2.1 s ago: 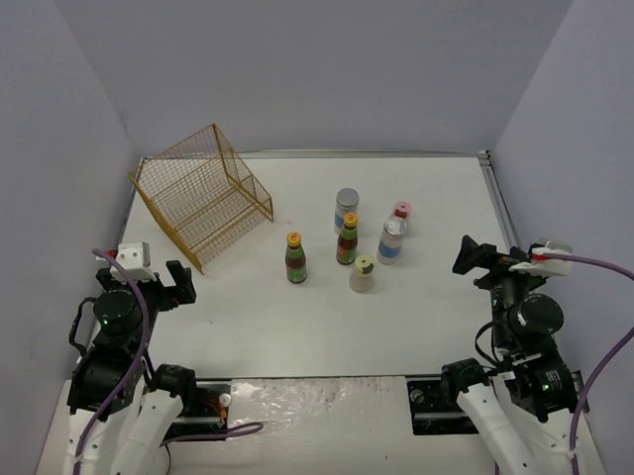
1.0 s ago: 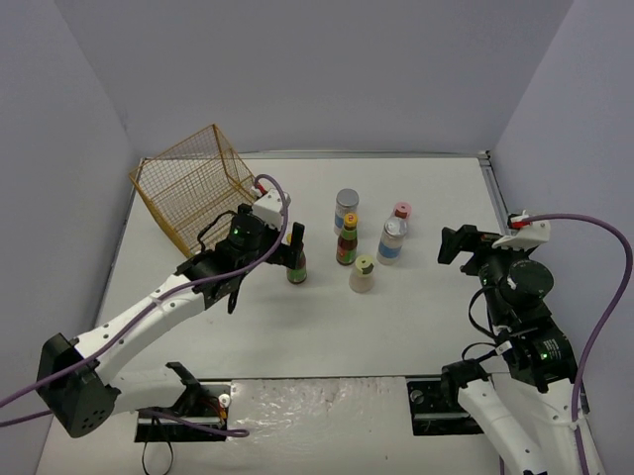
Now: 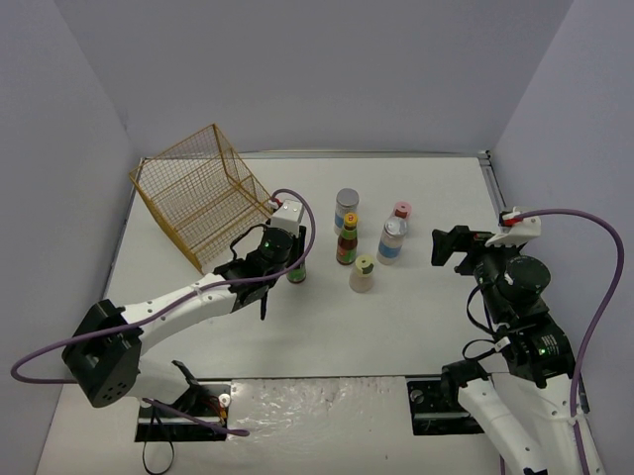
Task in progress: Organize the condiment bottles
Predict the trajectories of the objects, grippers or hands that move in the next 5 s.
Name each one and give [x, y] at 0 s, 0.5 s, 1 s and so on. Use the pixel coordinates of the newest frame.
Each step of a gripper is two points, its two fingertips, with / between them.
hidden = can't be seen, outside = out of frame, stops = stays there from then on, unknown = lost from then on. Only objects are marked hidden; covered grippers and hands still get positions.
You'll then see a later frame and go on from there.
yellow-capped sauce bottle with green label: [295, 258] [273, 232] [244, 195] hidden hidden hidden hidden hidden hidden [204, 177] hidden
robot's left gripper: [294, 241]/[303, 243] [278, 235]/[287, 237] [203, 150]/[215, 149] [173, 117]/[184, 115] [173, 107]/[184, 104] [179, 104]/[189, 102] [184, 114]/[194, 112] [195, 150]/[204, 148] [193, 154]/[204, 150] [186, 155]/[218, 146] [275, 164]/[306, 174]
robot's right gripper: [435, 231]/[475, 232] [434, 232]/[475, 233] [427, 233]/[467, 232] [414, 233]/[451, 231] [409, 234]/[445, 233] [410, 237]/[446, 235] [408, 240]/[445, 237] [410, 241]/[446, 238] stops

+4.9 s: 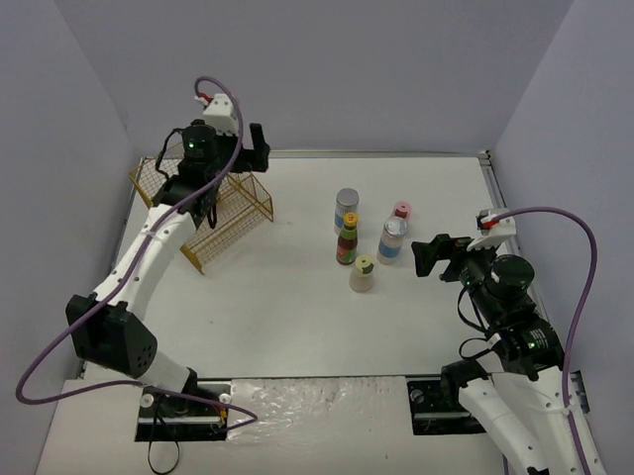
yellow-capped sauce bottle with green and red label: [347, 239] [347, 239] [347, 239] [344, 240] [316, 230] [243, 194] [163, 171] hidden hidden hidden [175, 198]
robot's left gripper: [238, 145]/[273, 149] [324, 212]/[348, 230] [344, 221]/[365, 241] [352, 224]/[358, 230] [328, 228]/[337, 235] [235, 172]/[248, 172] [147, 143]/[161, 139] [145, 136]/[158, 132] [145, 133]/[157, 128] [157, 164]/[169, 159] [161, 173]/[178, 166]

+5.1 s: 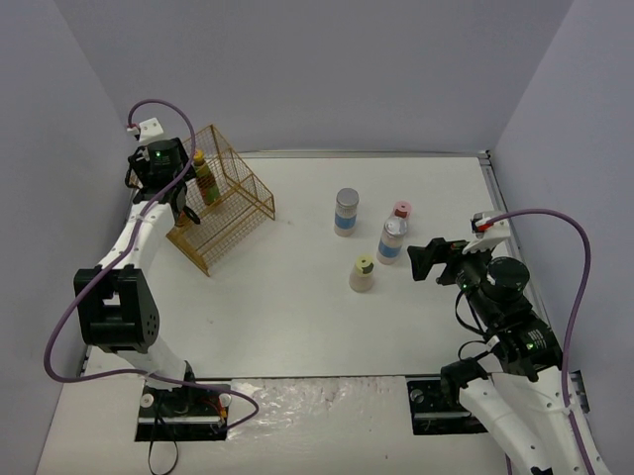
silver-lidded shaker with blue label: [346, 212] [346, 212] [346, 212] [346, 212] [346, 212] [335, 213] hidden [225, 182] [226, 187] [222, 193] [219, 195]
robot's left gripper: [160, 174]/[180, 165] [153, 175]/[188, 162] [257, 194]/[290, 200] [325, 196]/[352, 210] [341, 200]/[361, 211] [323, 195]/[338, 202] [231, 149]/[252, 149] [206, 158]/[225, 154] [212, 171]/[230, 166] [212, 183]/[235, 176] [200, 176]/[234, 167]
robot's right gripper: [409, 248]/[446, 243] [410, 244]/[447, 242] [406, 245]/[442, 245] [402, 247]/[437, 246] [401, 248]/[437, 246] [402, 249]/[437, 247] [400, 250]/[435, 247] [399, 252]/[434, 249] [399, 253]/[434, 250] [398, 252]/[433, 250] [393, 242]/[428, 244]

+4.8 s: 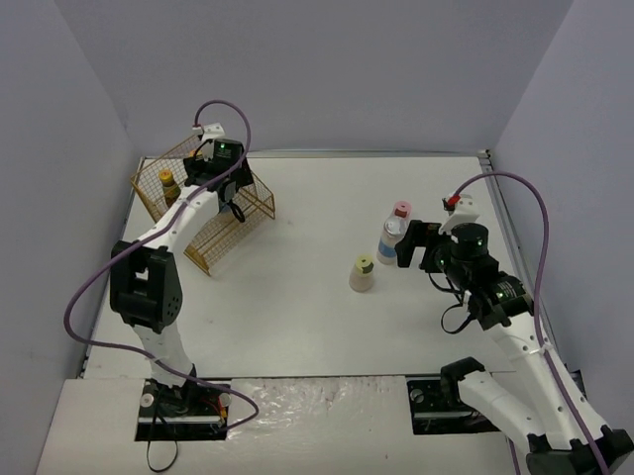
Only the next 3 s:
silver-lidded shaker with blue label: [391, 240] [391, 240] [387, 239] [343, 240] [297, 259] [279, 271] [278, 271]
robot's left gripper: [208, 185]/[239, 176] [188, 178]/[226, 170] [201, 239]/[237, 242] [197, 235]/[233, 238] [194, 234]/[230, 237] [214, 241]/[247, 246] [266, 254]/[297, 267]
robot's right gripper: [397, 247]/[432, 248] [385, 237]/[420, 239] [382, 232]/[404, 233] [333, 233]/[350, 227] [269, 270]/[283, 258] [275, 270]/[302, 246] [357, 243]/[395, 231]

